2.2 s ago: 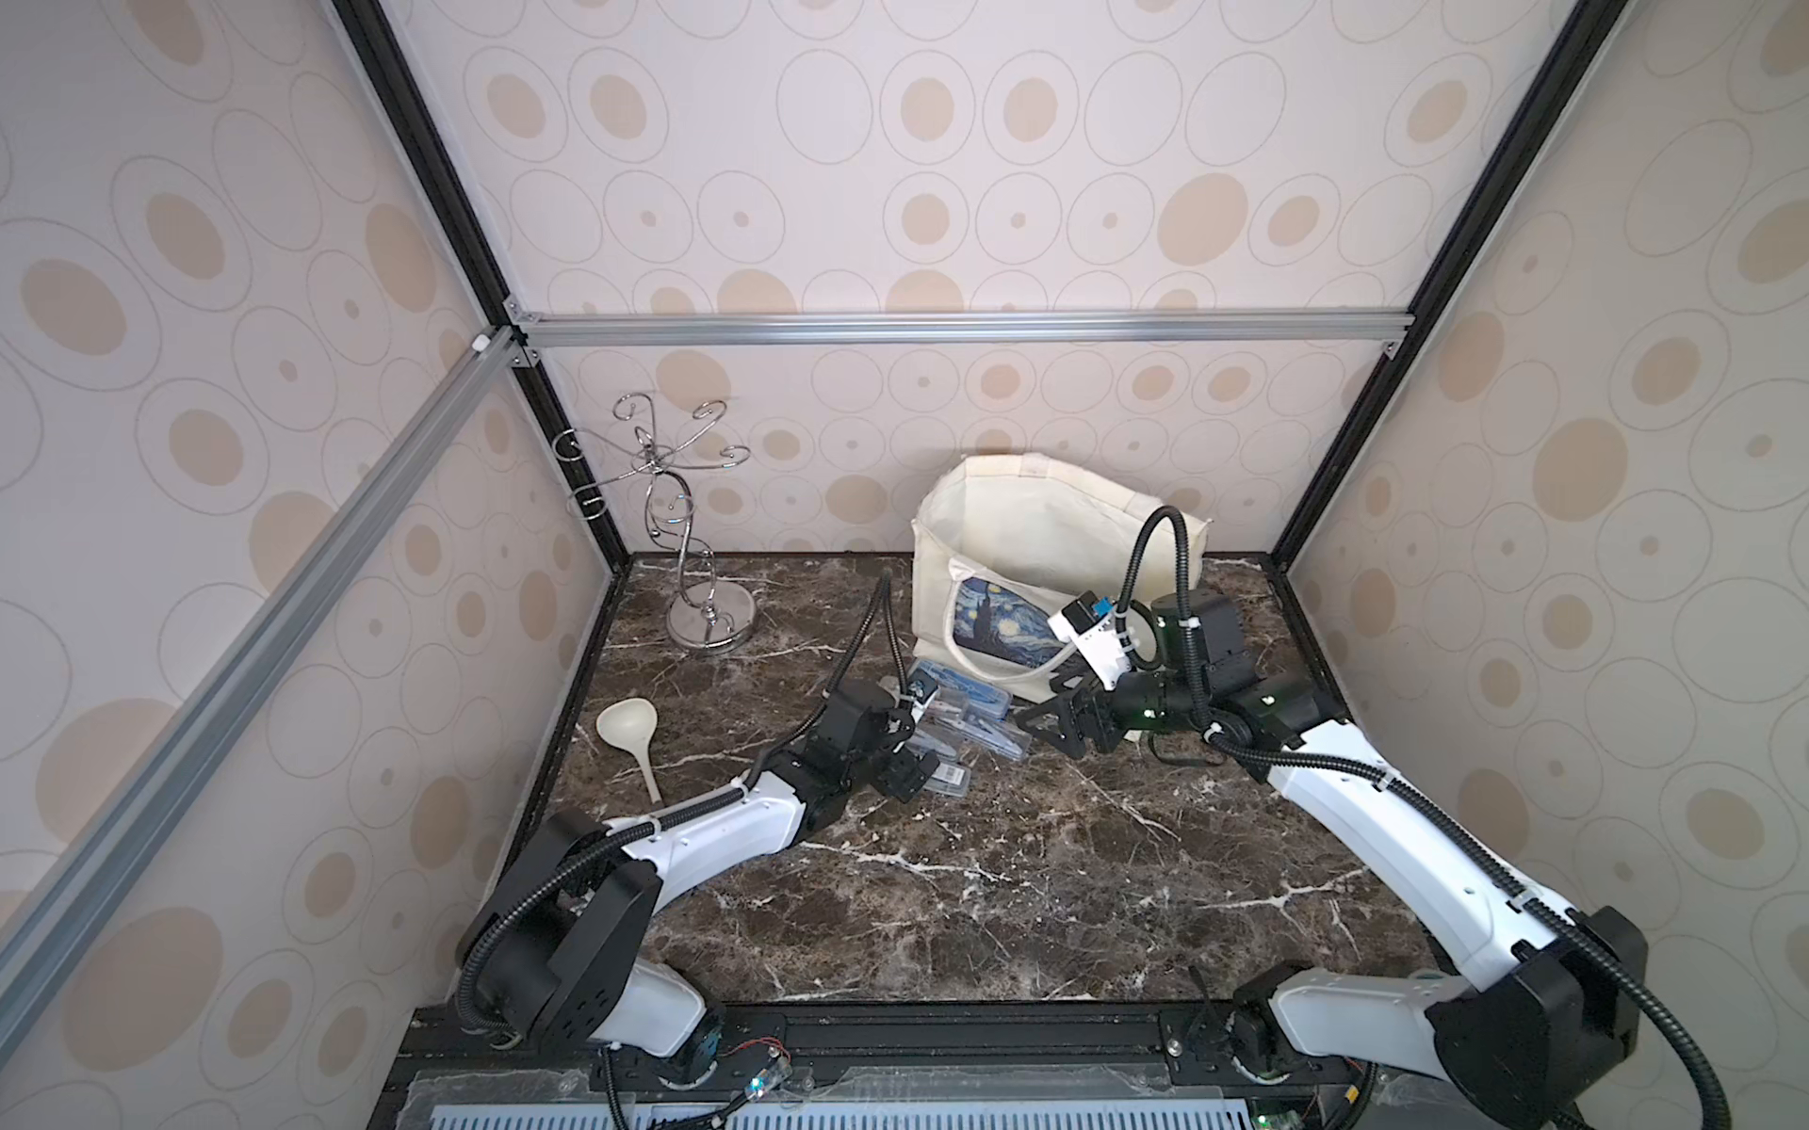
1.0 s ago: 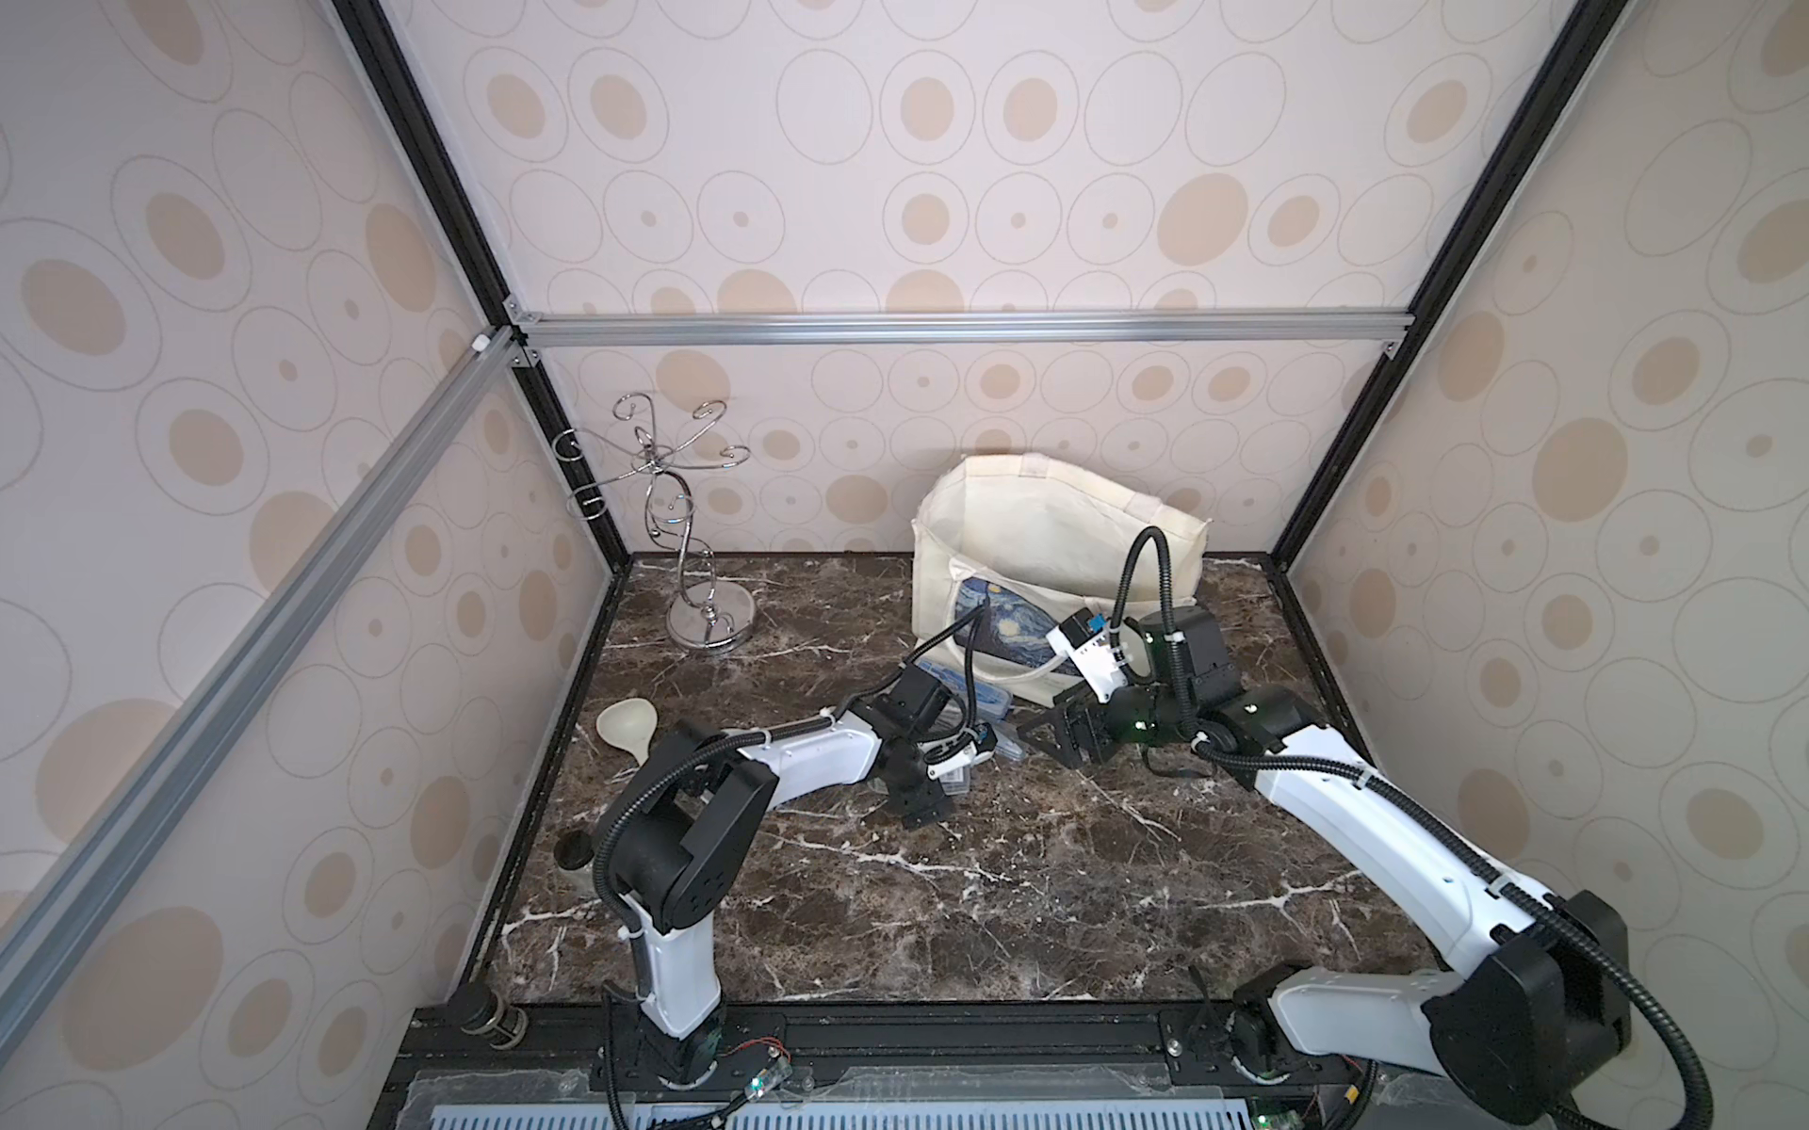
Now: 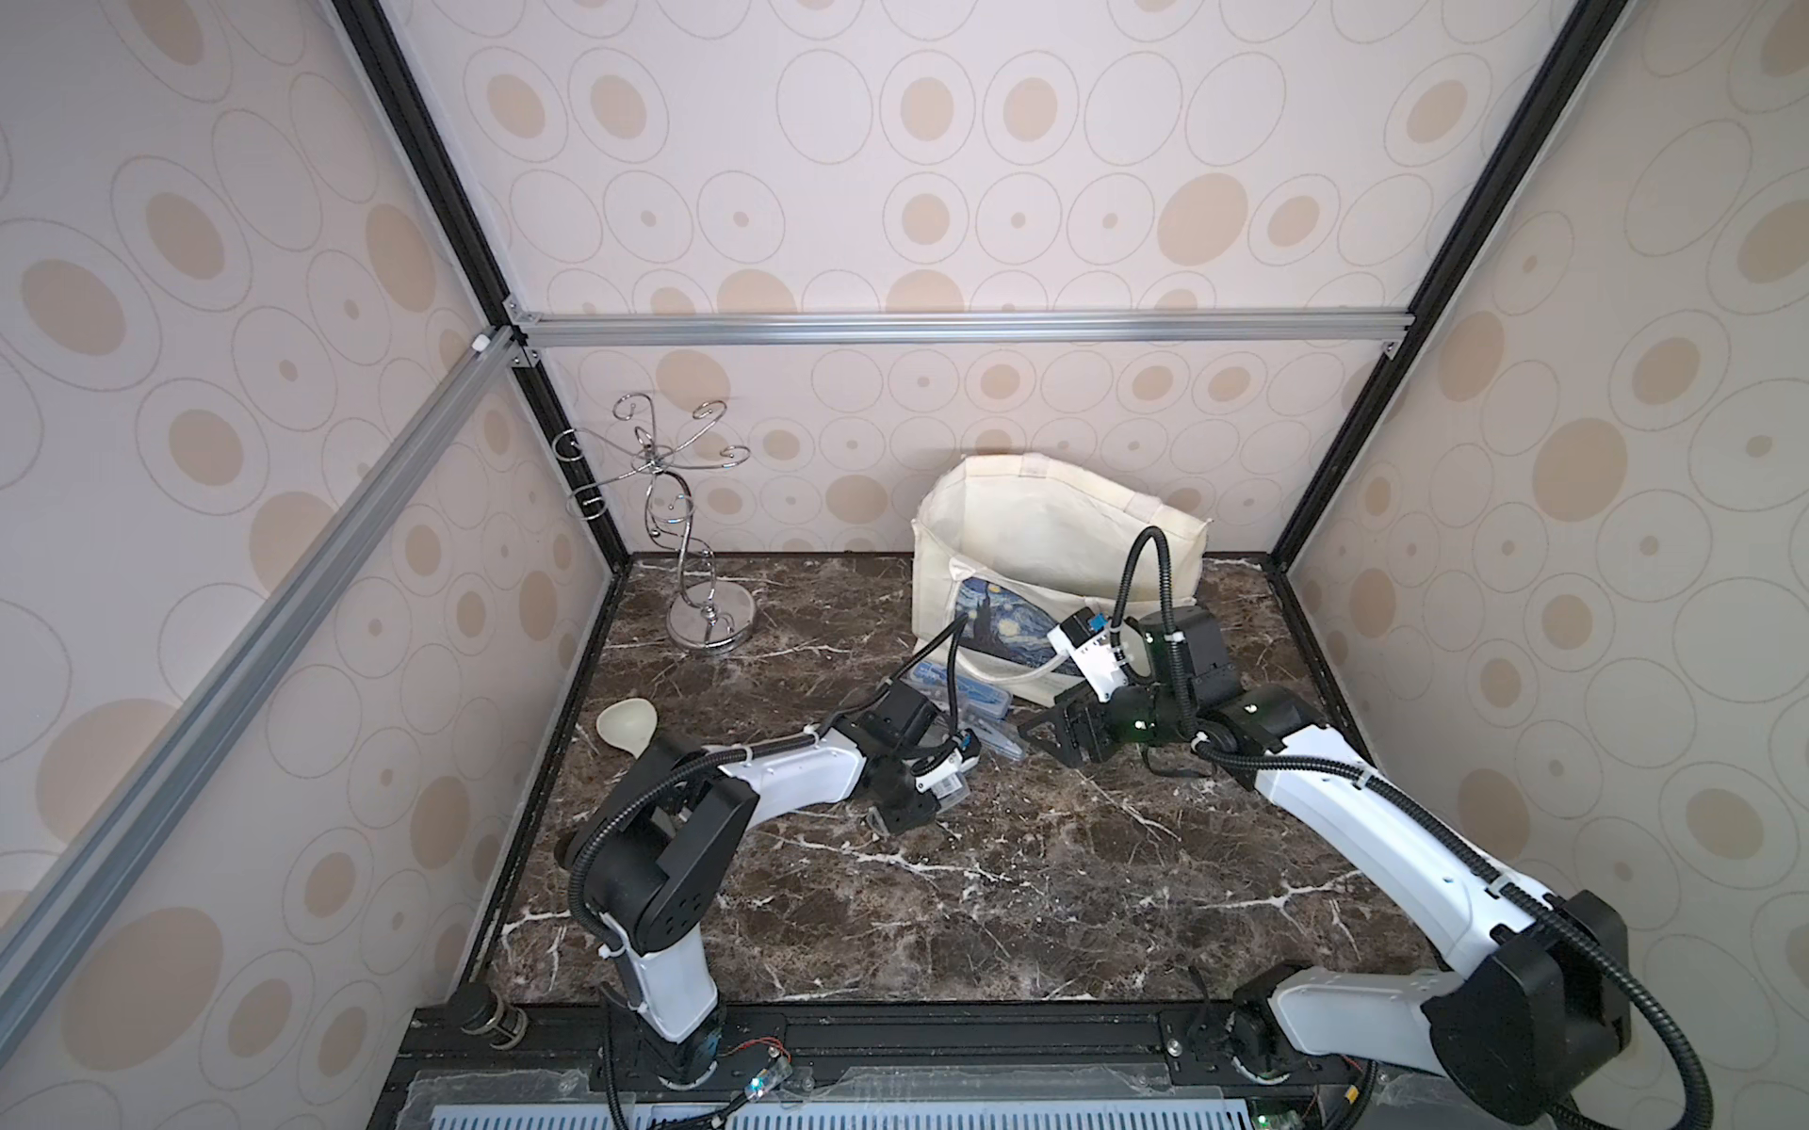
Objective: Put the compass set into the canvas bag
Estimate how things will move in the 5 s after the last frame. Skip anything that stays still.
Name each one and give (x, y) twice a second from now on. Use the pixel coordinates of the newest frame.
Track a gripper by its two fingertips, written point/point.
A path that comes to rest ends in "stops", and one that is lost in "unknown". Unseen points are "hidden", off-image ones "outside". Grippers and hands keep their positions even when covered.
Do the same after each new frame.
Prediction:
clear compass case with label: (936, 768) (941, 751) (953, 726) (949, 720) (947, 713) (949, 705) (988, 577) (1063, 500) hidden hidden hidden
robot's left gripper: (919, 796)/(933, 819) (928, 758)/(945, 783) (947, 719)/(967, 744) (953, 705)/(974, 730) (952, 706)/(973, 730) (925, 691)/(977, 745) (891, 695)/(953, 729) (882, 709)/(944, 741) (884, 713)/(947, 743) (880, 709)/(944, 734) (866, 713)/(931, 738)
robot's right gripper: (1021, 730)/(1053, 704) (1021, 728)/(1053, 705) (1009, 705)/(1037, 693) (970, 692)/(997, 682) (966, 688)/(975, 685) (964, 679)/(972, 676) (977, 548)/(986, 544) (1076, 492)/(1087, 490) (1089, 575)/(1099, 573) (1084, 580)/(1109, 574) (1078, 563)/(1127, 552)

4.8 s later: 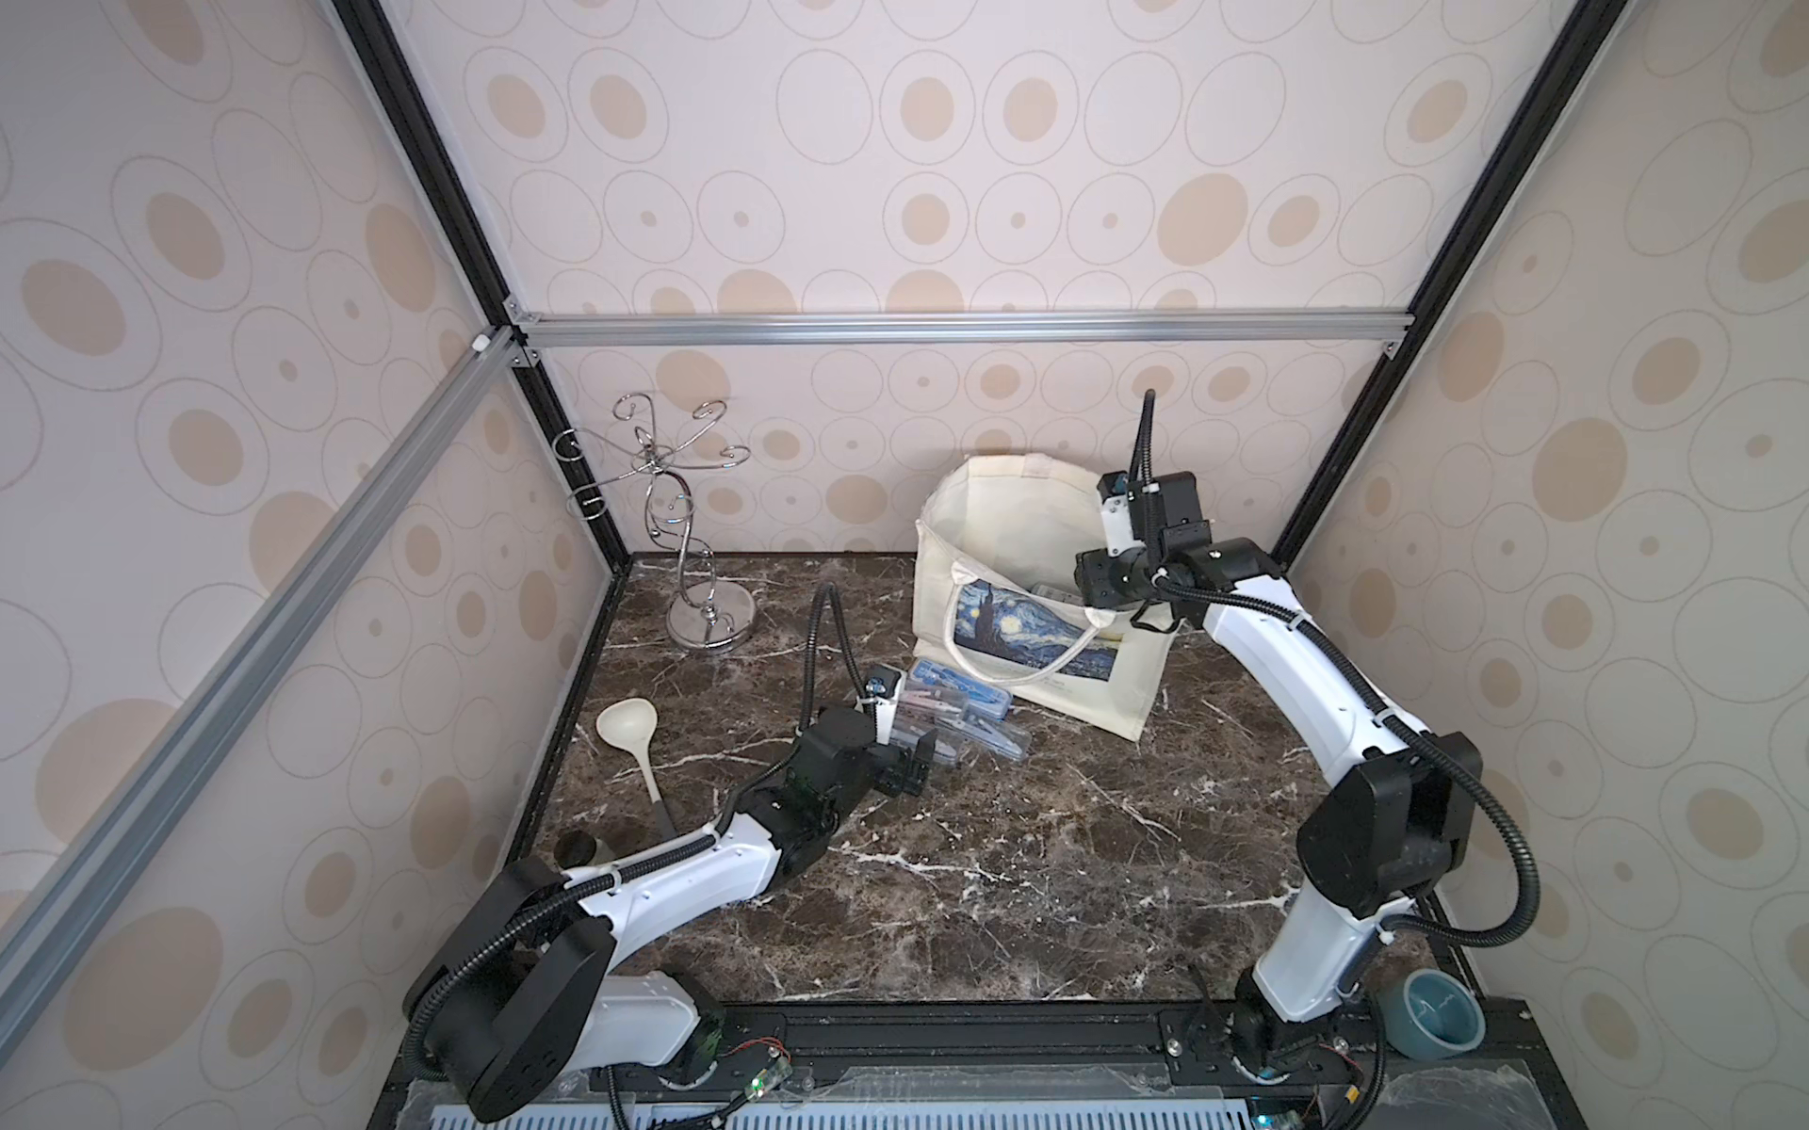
clear plastic compass case: (919, 740) (919, 740) (919, 740) (919, 740) (919, 740) (912, 751) (902, 771) (902, 774) (902, 772) stops
robot's left gripper: (871, 709)/(936, 733) (860, 710)/(924, 735) (870, 719)/(930, 746) (886, 705)/(942, 732) (898, 707)/(952, 733) (897, 732)/(951, 757) (883, 750)/(935, 782) (867, 739)/(895, 803) (878, 747)/(888, 813) (879, 740)/(890, 782) (882, 744)/(892, 774)
robot's right gripper: (1076, 576)/(1117, 567) (1074, 555)/(1126, 540) (997, 708)/(1028, 666) (1003, 770)/(1035, 732) (1003, 758)/(1037, 720) stops

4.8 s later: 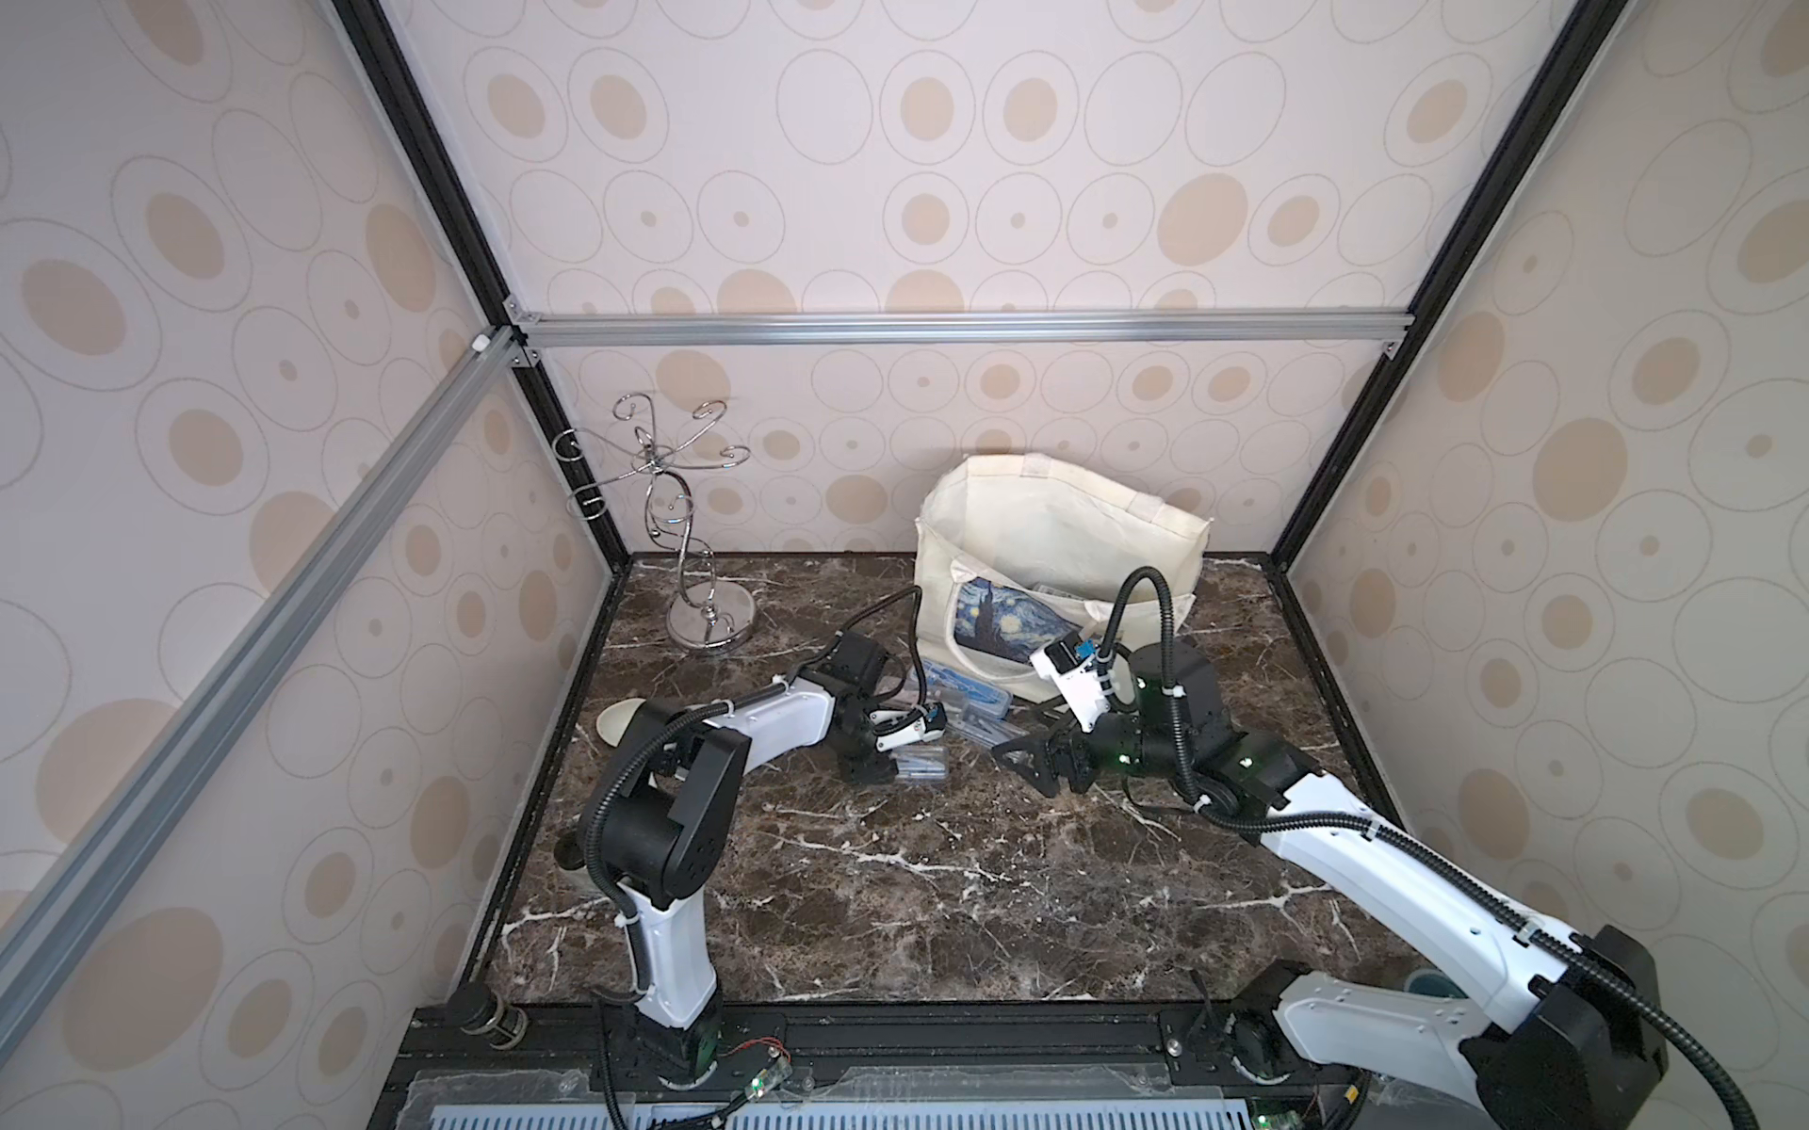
clear plastic compass case: (902, 763) (899, 754) (896, 749) (896, 749) (896, 750) (896, 753) (905, 749) (928, 734) (952, 720) (969, 715) (967, 712)
robot's left gripper: (880, 747)/(890, 778) (881, 746)/(891, 774) (882, 736)/(893, 765) (888, 722)/(905, 763) (874, 738)/(894, 780) (868, 752)/(882, 781) (862, 755)/(875, 780) (872, 742)/(884, 769) (913, 714)/(924, 748) (929, 703)/(940, 738) (935, 697)/(947, 732)
robot's right gripper: (996, 751)/(1028, 715) (997, 746)/(1031, 712) (999, 741)/(1037, 709) (997, 739)/(1036, 711) (998, 739)/(1037, 710) (1001, 737)/(1039, 707) (1001, 734)/(1040, 704) (999, 737)/(1037, 708) (992, 710)/(1034, 689) (998, 682)/(1035, 674) (980, 697)/(1009, 694)

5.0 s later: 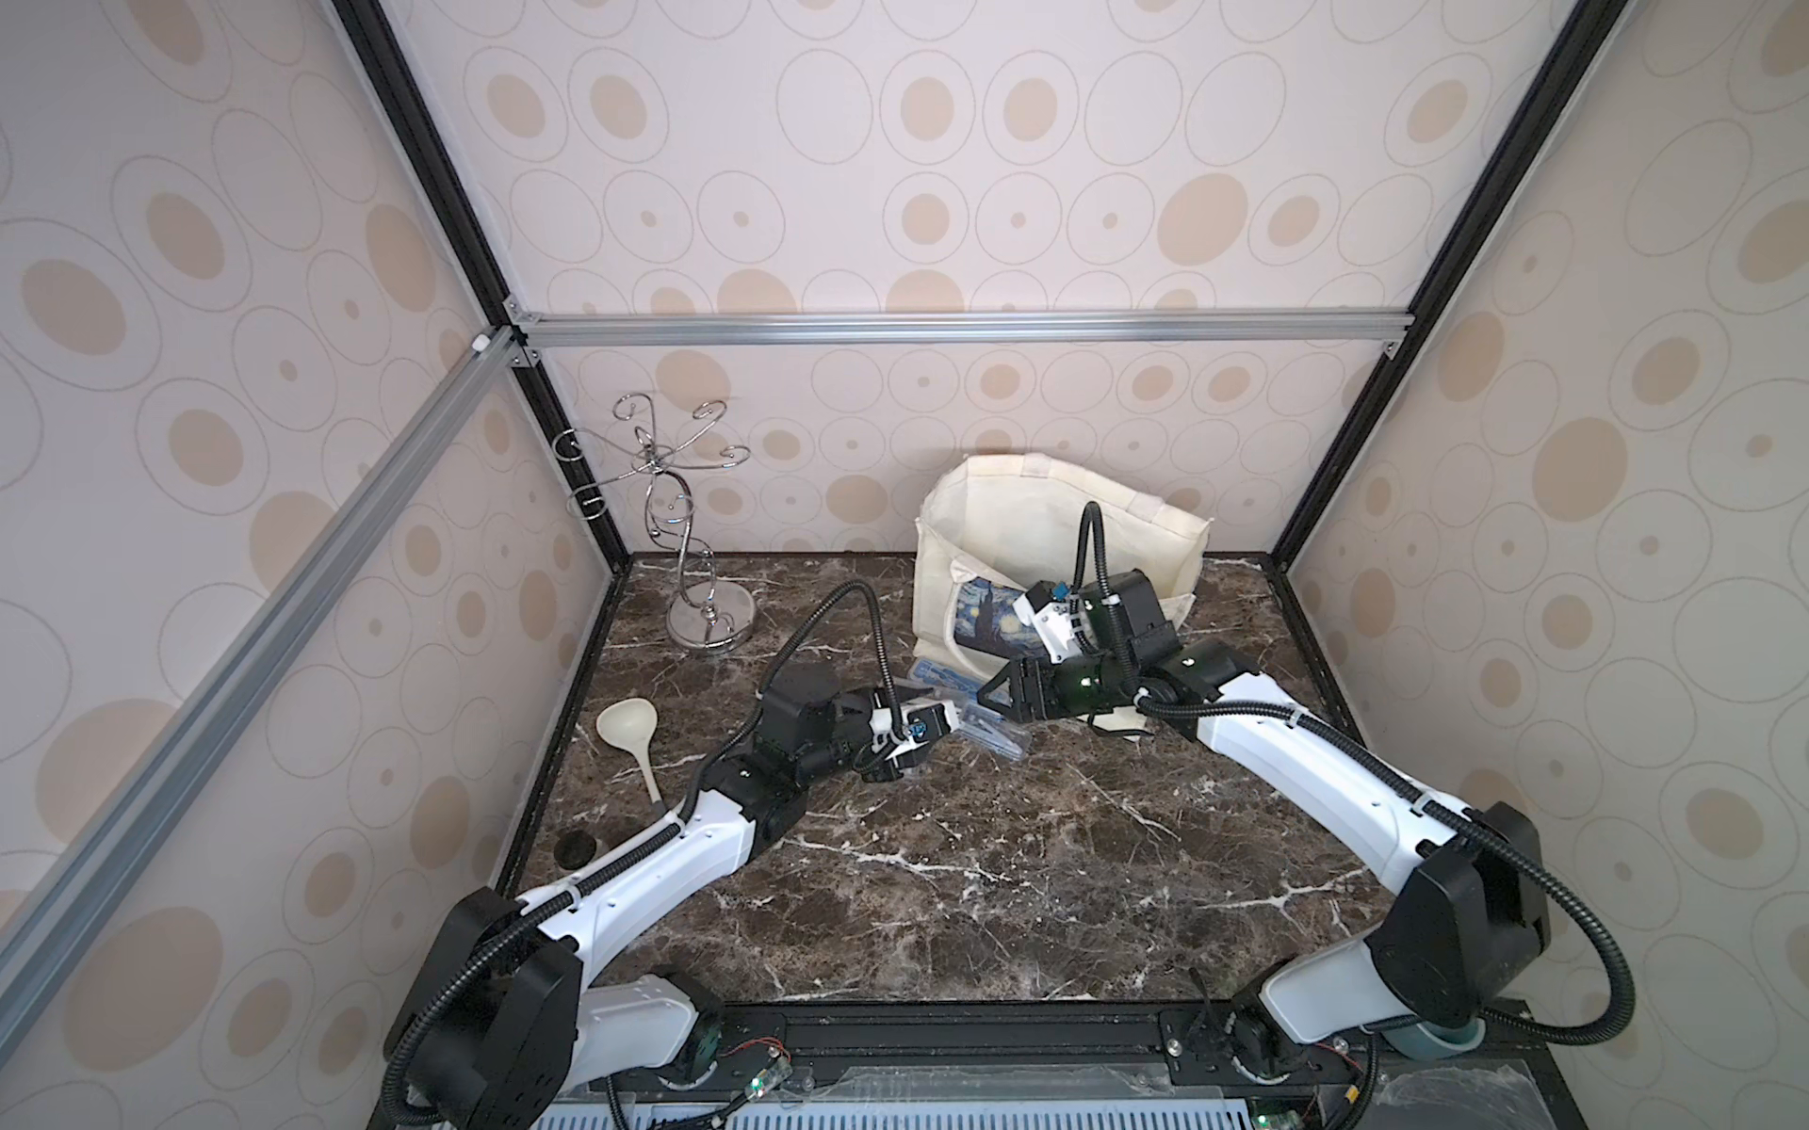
clear plastic compass case: (967, 712) (907, 740) (859, 760) (859, 760) (859, 760) (873, 766) (865, 746) (937, 677) (1008, 609) (1064, 559) (1056, 584)
robot's left gripper: (935, 697)/(947, 732) (891, 674)/(933, 735) (789, 649)/(861, 657) (750, 661)/(824, 650) (753, 670)/(826, 660) (727, 667)/(804, 654) (729, 670)/(805, 657) (742, 659)/(818, 655) (817, 670)/(881, 681) (834, 680)/(895, 689) (823, 714)/(885, 715)
robot's right gripper: (980, 697)/(1009, 694) (962, 744)/(990, 721) (905, 771)/(925, 733) (871, 787)/(886, 747) (877, 785)/(890, 751) (895, 793)/(904, 767) (891, 775)/(901, 750) (884, 689)/(899, 664) (988, 570)/(1010, 553) (1065, 594)/(1090, 583) (1085, 633)/(1108, 620)

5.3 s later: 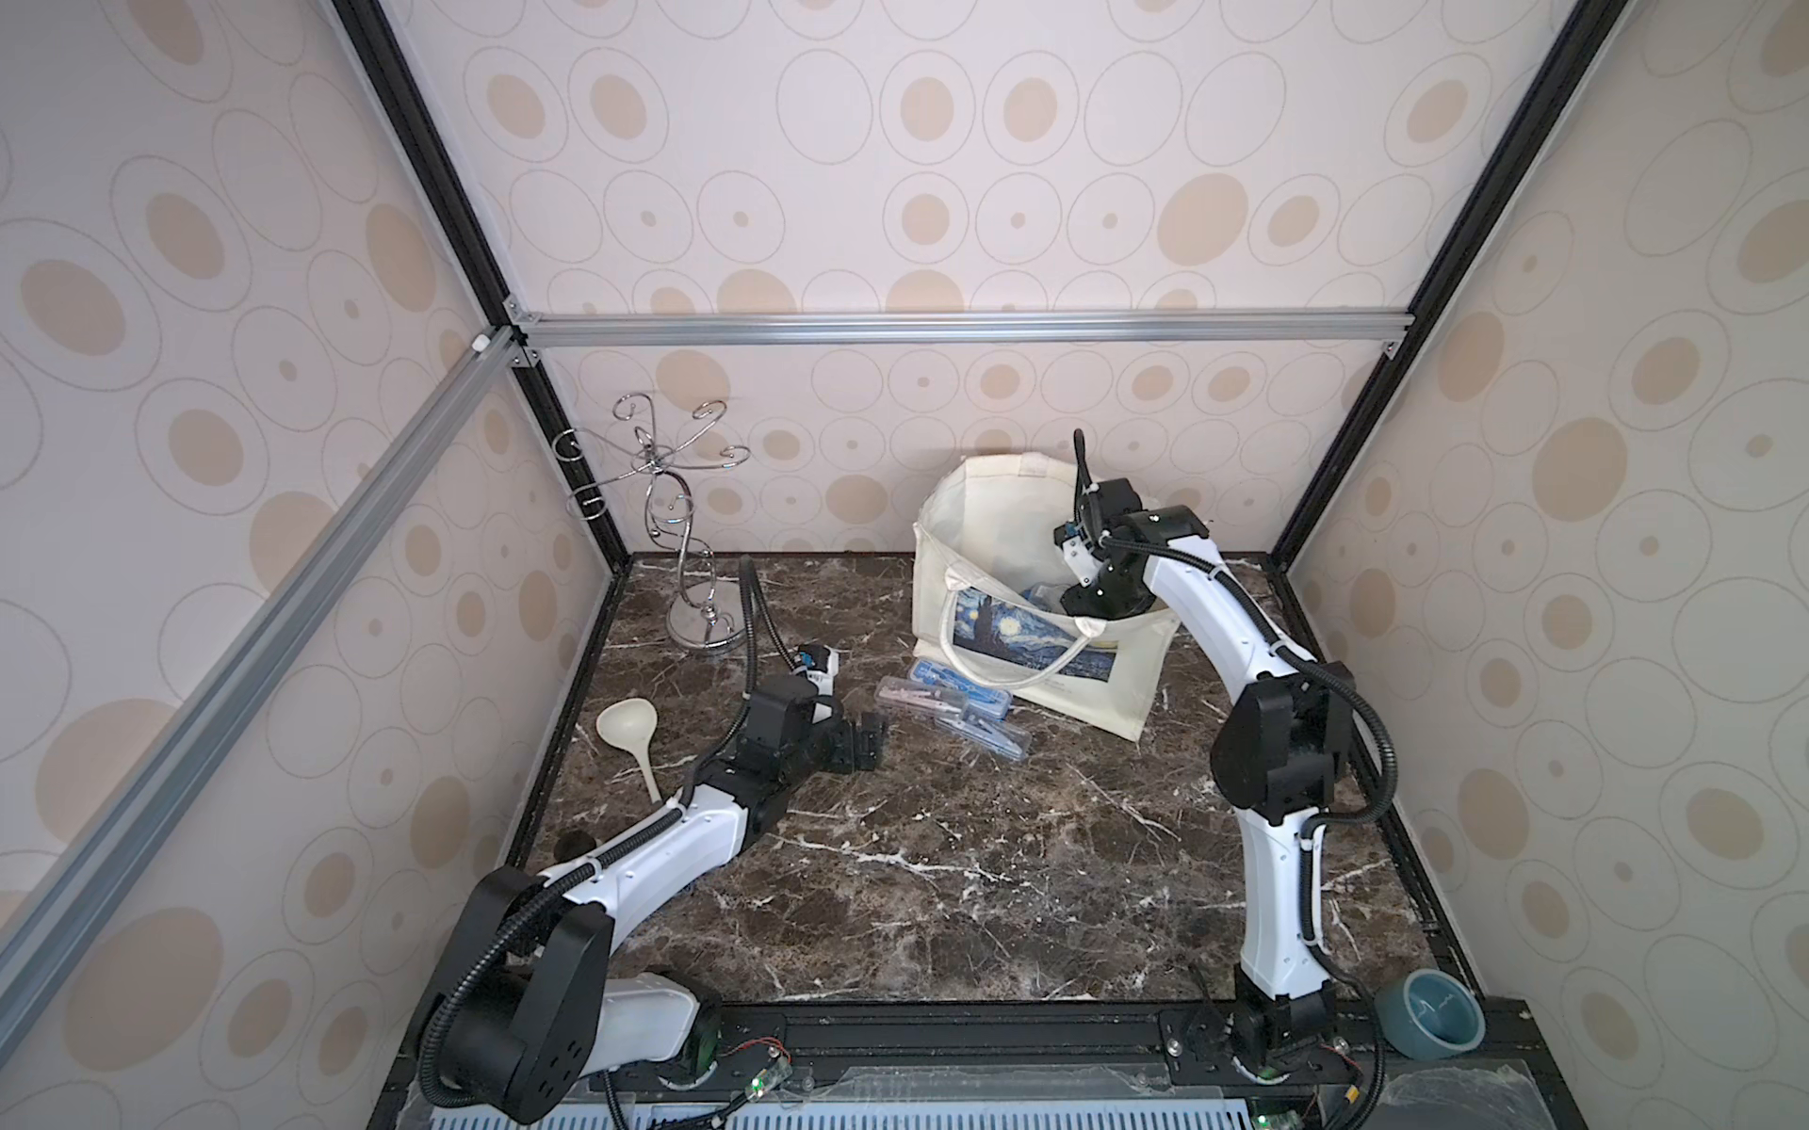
clear plastic compass case: (981, 732) (981, 732) (981, 732) (981, 732) (981, 732) (981, 732) (981, 732) (979, 734) (974, 738) (964, 749) (945, 726)
robot's right gripper: (1072, 630)/(1103, 614) (1060, 571)/(1104, 550) (975, 717)/(1002, 668) (969, 773)/(997, 736) (979, 774)/(1008, 742) (986, 758)/(1016, 732) (980, 759)/(1010, 733) (983, 768)/(1012, 742) (980, 775)/(999, 757) (986, 804)/(1004, 784) (967, 789)/(984, 767)

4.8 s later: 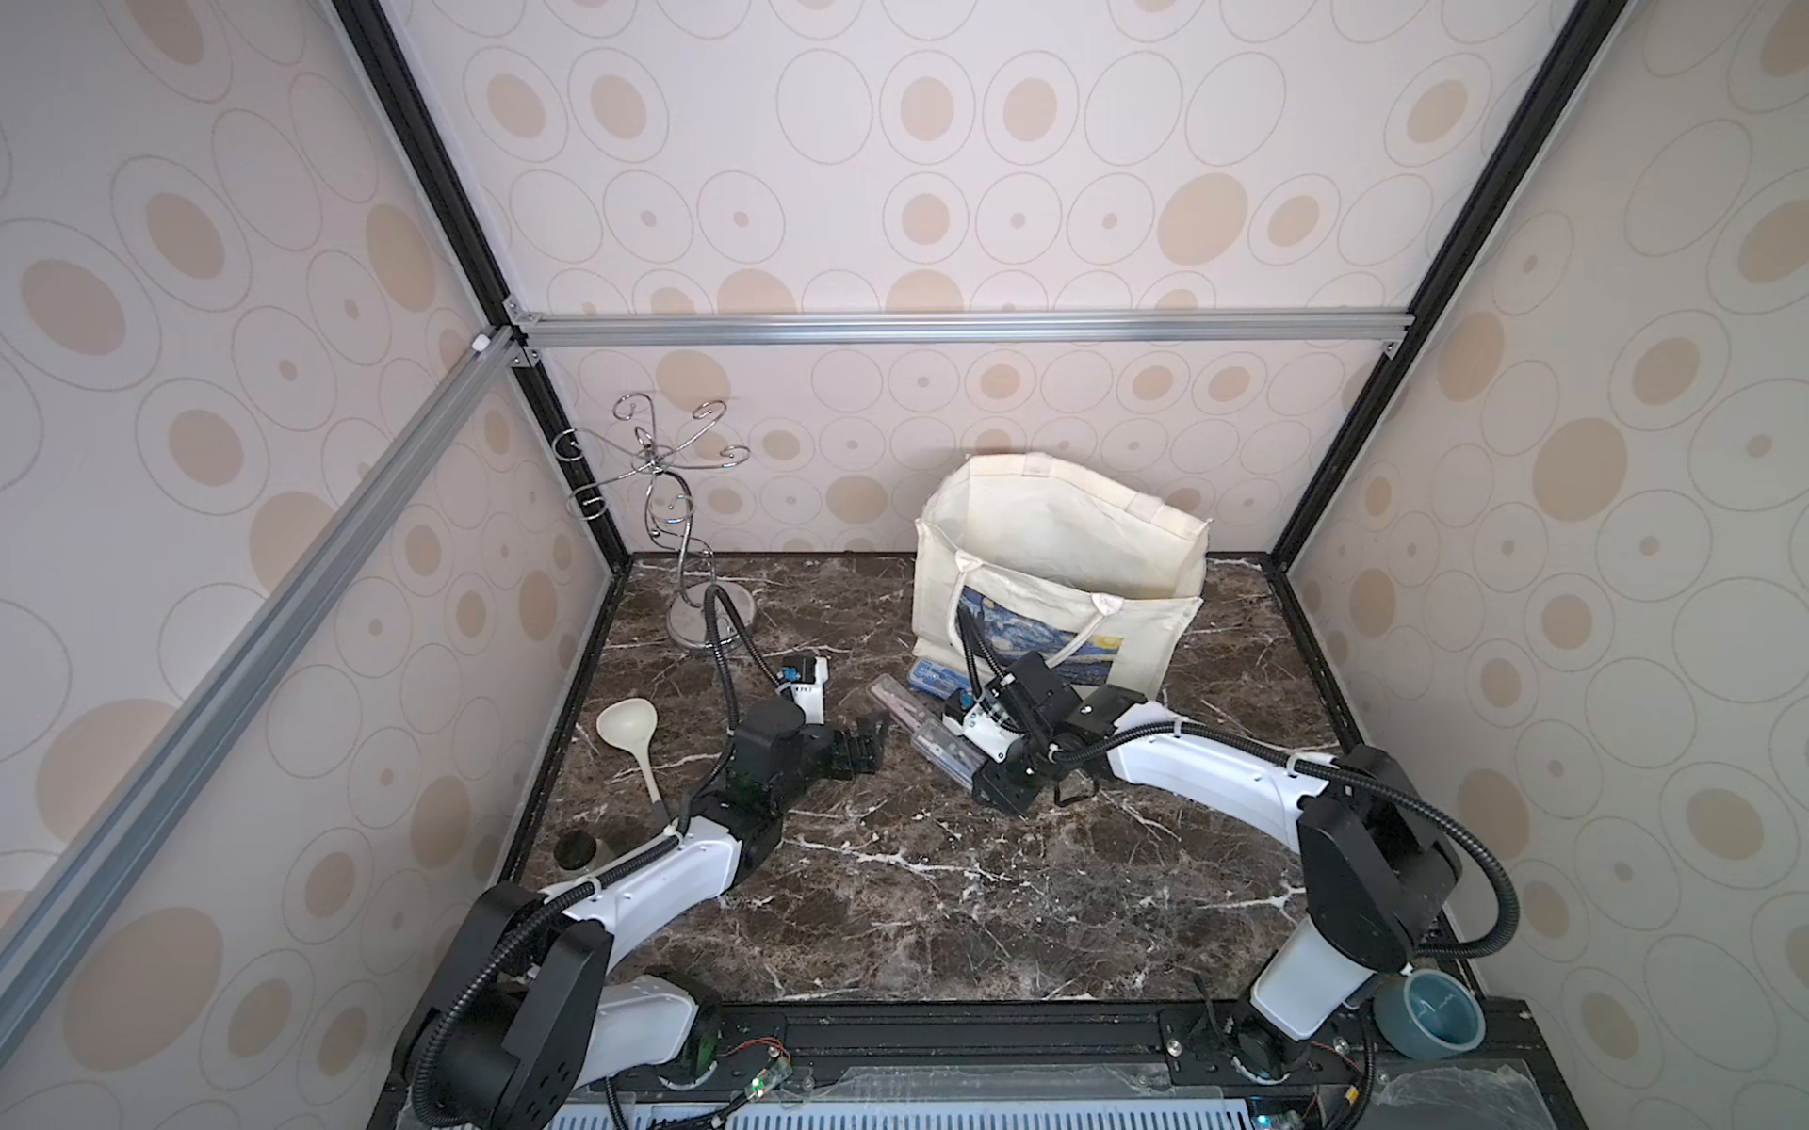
clear plastic compass case: (955, 757) (929, 679) (982, 606) (1054, 534) (1059, 545) (1048, 578) hidden hidden hidden hidden hidden
robot's left gripper: (828, 716)/(887, 715) (808, 714)/(870, 713) (807, 718)/(869, 717) (807, 719)/(870, 719) (812, 725)/(873, 717) (826, 732)/(884, 713) (843, 728)/(903, 709) (861, 724)/(920, 708) (879, 720)/(932, 706) (880, 725)/(922, 715) (888, 730)/(917, 725)
robot's right gripper: (976, 797)/(993, 776) (946, 732)/(965, 710) (943, 623)/(966, 603) (1052, 555)/(1080, 544) (1069, 605)/(1095, 594) (1074, 634)/(1103, 621) (1066, 580)/(1121, 559) (1054, 638)/(1101, 607) (1002, 738)/(1034, 695) stops

